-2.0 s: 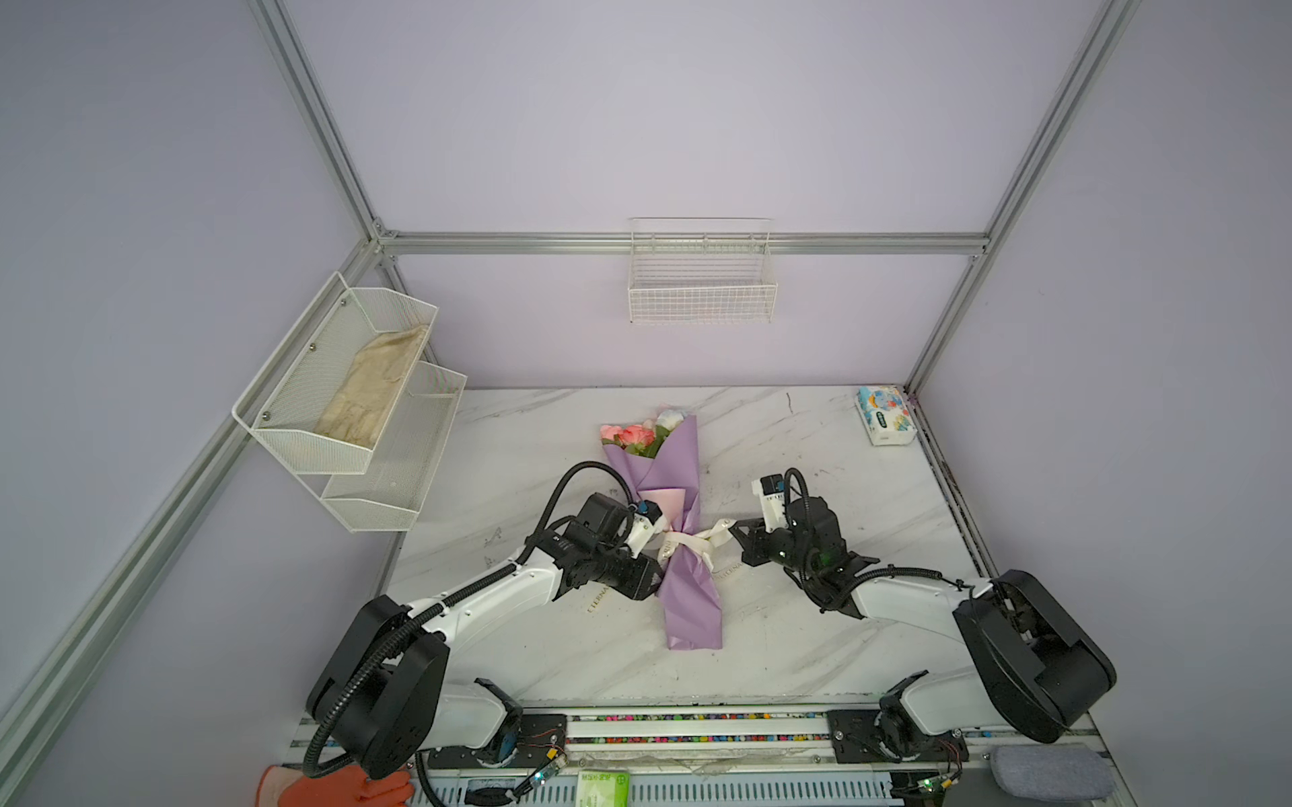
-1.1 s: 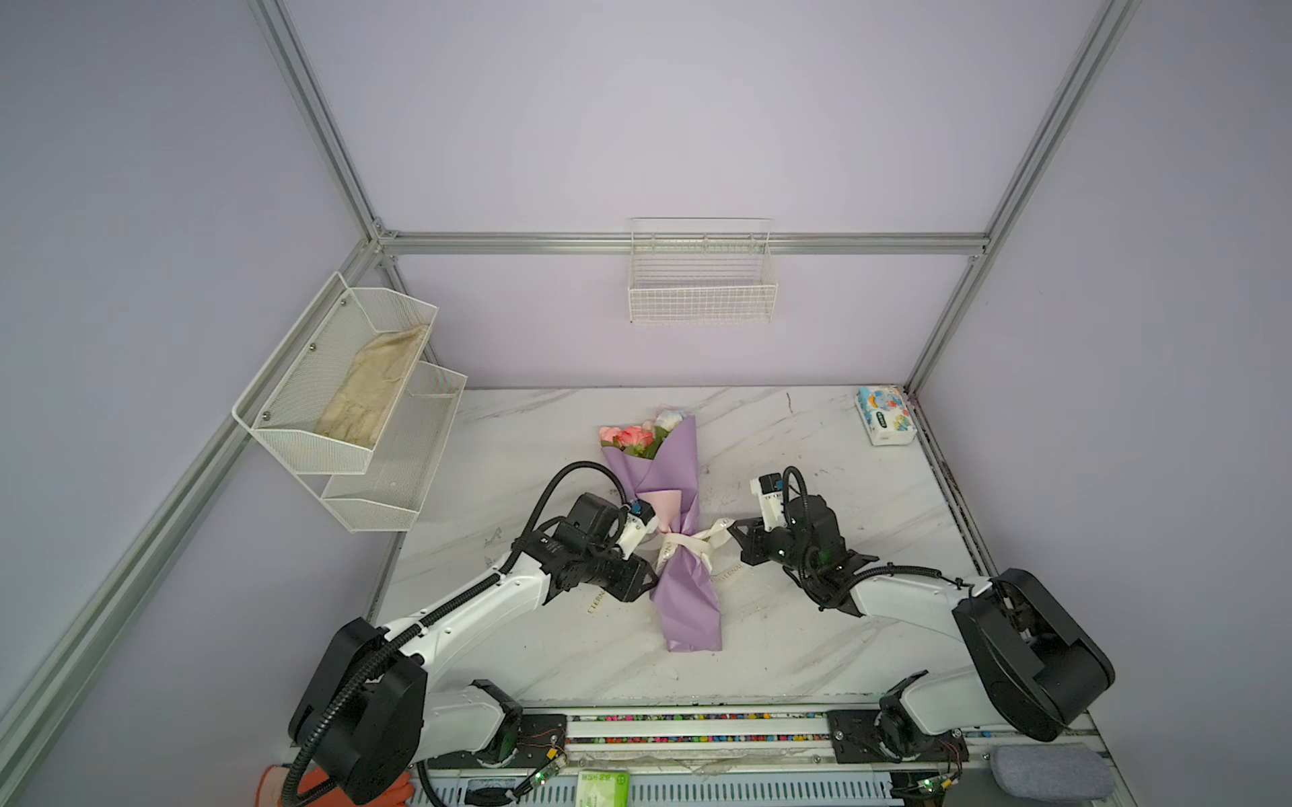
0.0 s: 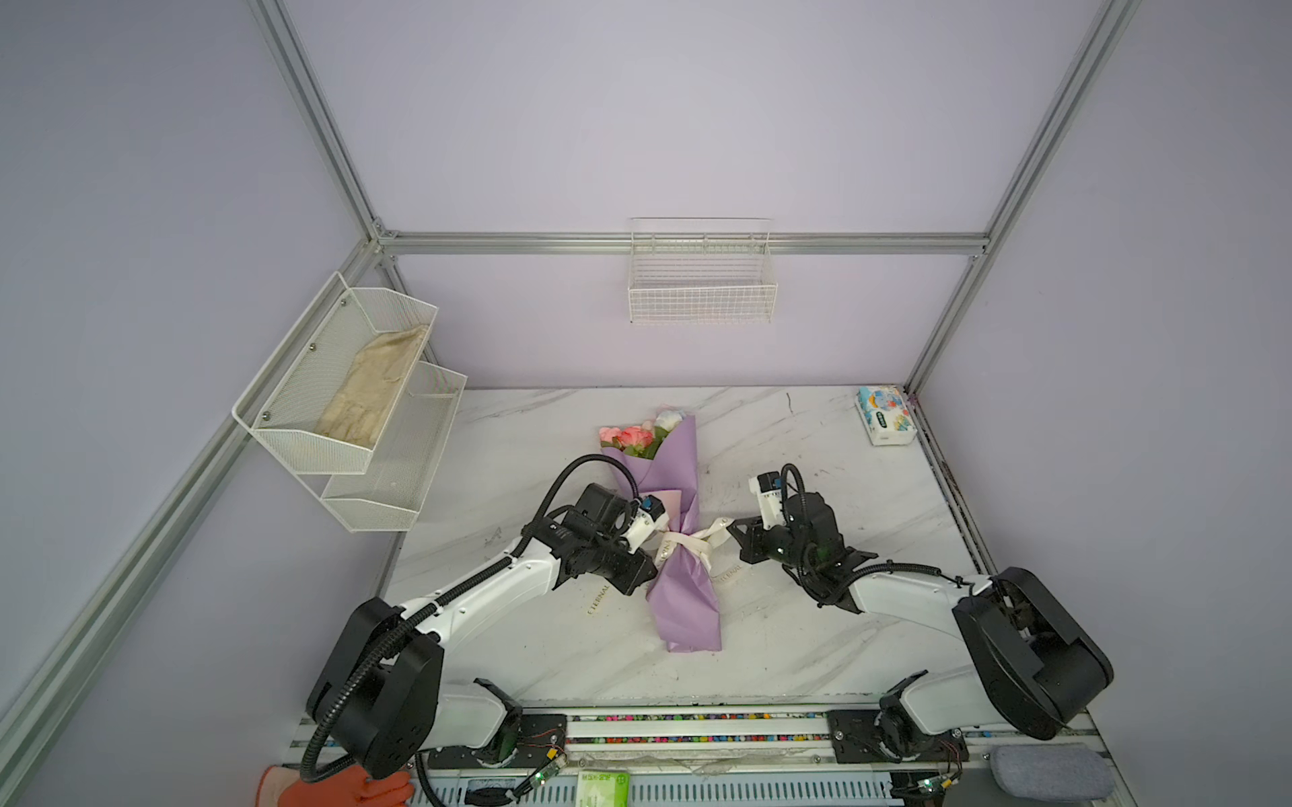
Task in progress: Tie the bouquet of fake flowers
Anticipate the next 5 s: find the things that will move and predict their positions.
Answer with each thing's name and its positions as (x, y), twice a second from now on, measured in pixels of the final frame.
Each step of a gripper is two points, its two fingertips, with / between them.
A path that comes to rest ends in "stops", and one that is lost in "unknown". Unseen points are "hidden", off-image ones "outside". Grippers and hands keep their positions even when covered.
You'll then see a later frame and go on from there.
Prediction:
robot's right gripper: (727, 526)/(728, 526) (728, 526)/(728, 526) (728, 526)/(729, 526) (735, 535)/(735, 534) (739, 556)/(741, 557) (733, 529)/(746, 531) (715, 537)/(727, 553) (710, 538)/(719, 556) (707, 535)/(713, 555) (716, 541)/(716, 542) (718, 535)/(721, 546)

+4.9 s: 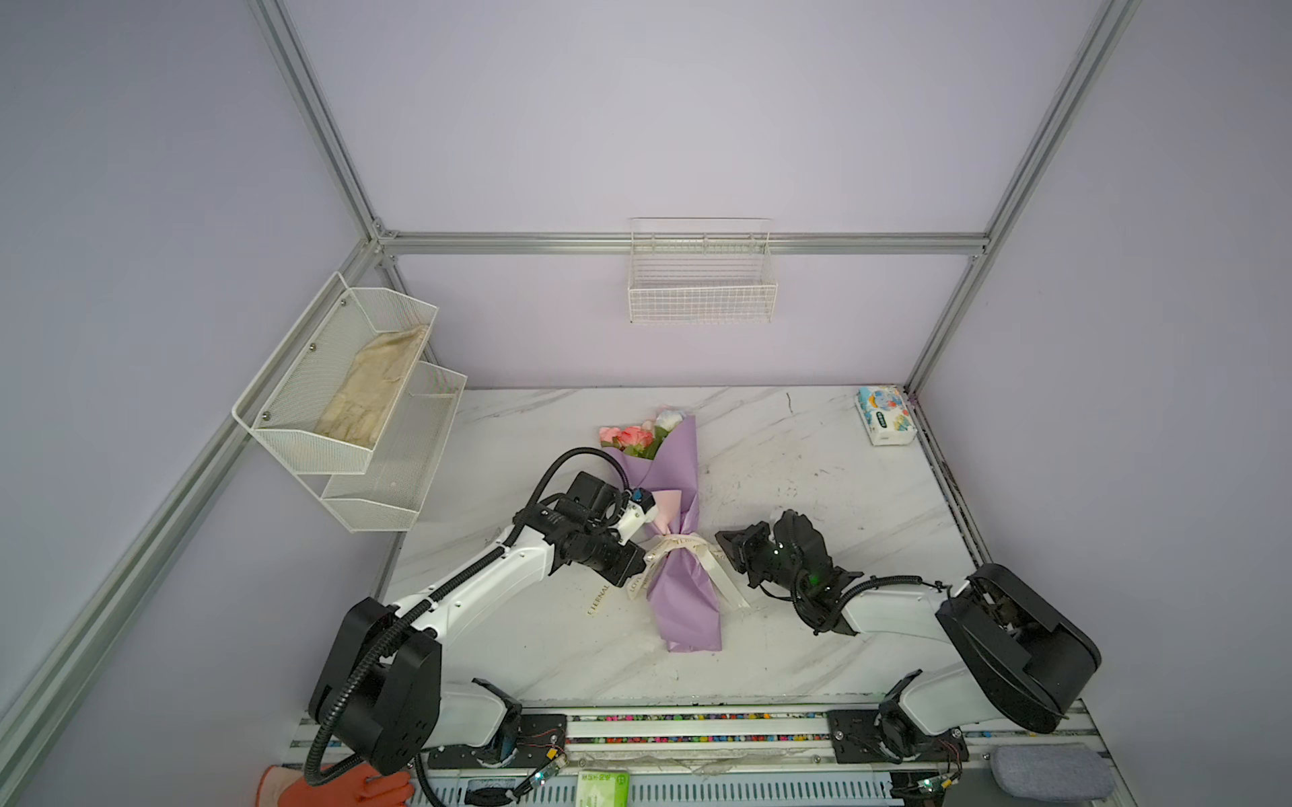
robot's right gripper: (717, 535)/(718, 539) (718, 541)/(724, 563) (714, 551)/(716, 558) (730, 532)/(730, 532) (742, 532)/(742, 532) (753, 538)/(753, 538) (750, 518)/(754, 527) (694, 539)/(708, 544) (683, 558)/(693, 558) (692, 572)/(692, 572) (698, 634)/(699, 634)

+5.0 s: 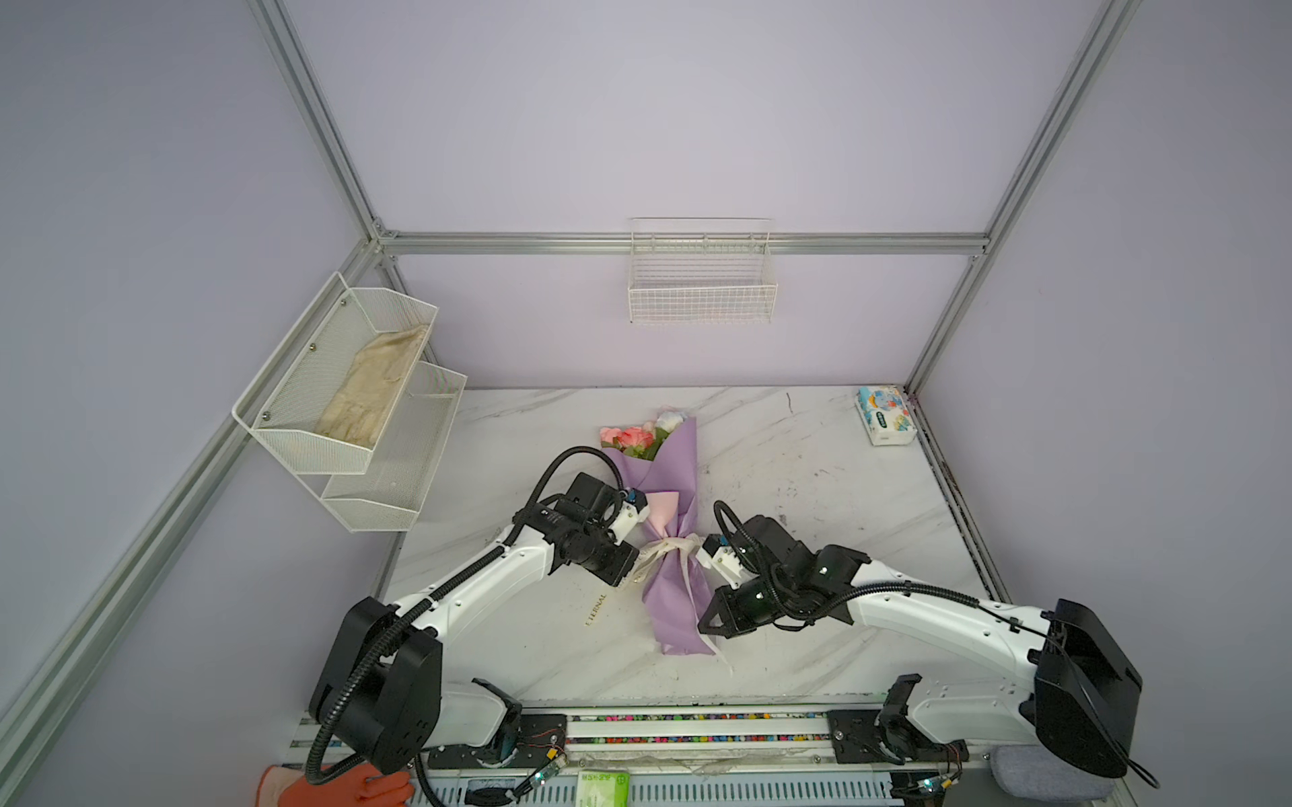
robot's right gripper: (700, 631)/(700, 631) (728, 532)/(743, 537) (703, 512)/(719, 521) (697, 535)/(714, 535) (702, 544)/(702, 544) (717, 532)/(718, 532) (719, 534)/(726, 534) (685, 552)/(699, 548) (692, 551)/(707, 544) (686, 551)/(699, 538) (687, 544)/(687, 543)

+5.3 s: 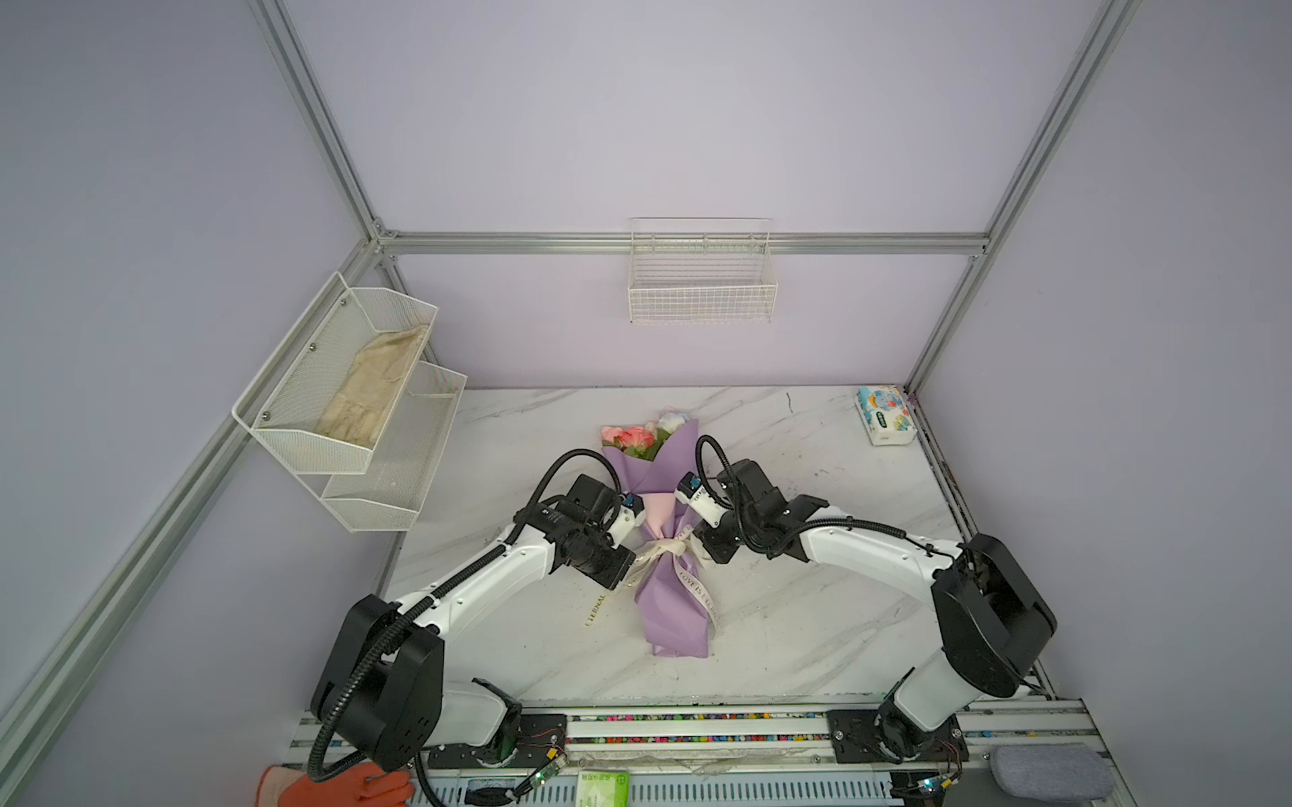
purple-wrapped flower bouquet: (664, 529) (660, 526) (658, 524) (678, 515) (688, 513) (688, 514) (688, 514) (685, 514) stops
cream ribbon: (666, 555) (663, 550) (661, 546) (680, 539) (693, 535) (694, 535) (694, 535) (691, 534) (685, 532) stops
robot's left gripper: (625, 571)/(626, 571) (615, 562)/(616, 562) (608, 557)/(609, 557) (591, 556)/(591, 556) (633, 544)/(649, 557) (645, 554)/(661, 569) (653, 551)/(662, 560) (644, 553)/(644, 554) (622, 545)/(622, 545) (608, 543)/(608, 544) (604, 543)/(605, 543)
robot's right gripper: (695, 533)/(696, 533) (719, 520)/(719, 519) (736, 517)/(737, 516) (764, 510)/(764, 510) stops

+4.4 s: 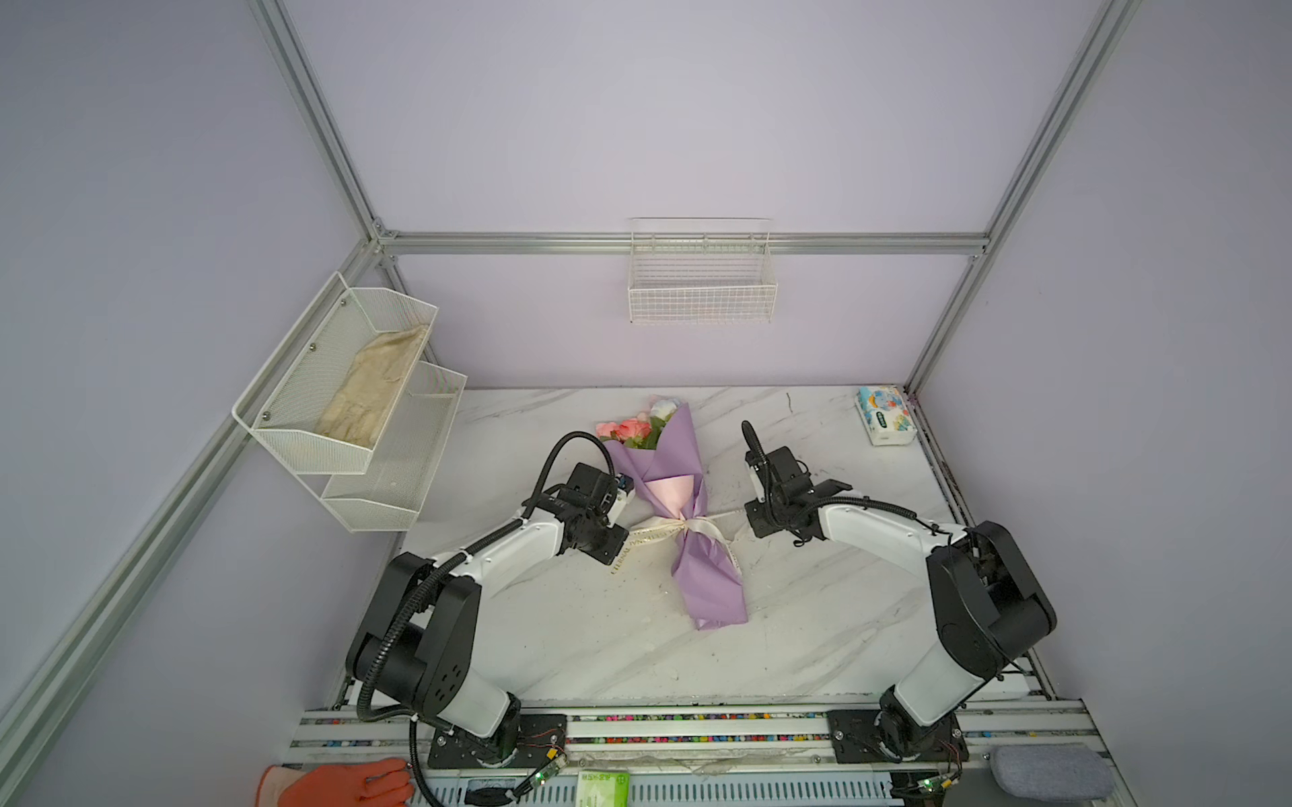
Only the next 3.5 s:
robot's left gripper: (611, 543)/(611, 543) (604, 544)/(605, 544) (594, 521)/(612, 529) (582, 498)/(612, 509) (559, 490)/(606, 501) (489, 509)/(541, 503) (498, 493)/(547, 493) (495, 496)/(544, 494)
robot's right gripper: (765, 511)/(765, 511) (764, 512)/(764, 512) (754, 499)/(767, 495) (718, 530)/(730, 530) (728, 513)/(745, 512) (835, 459)/(883, 470) (815, 474)/(861, 476) (825, 462)/(871, 468)

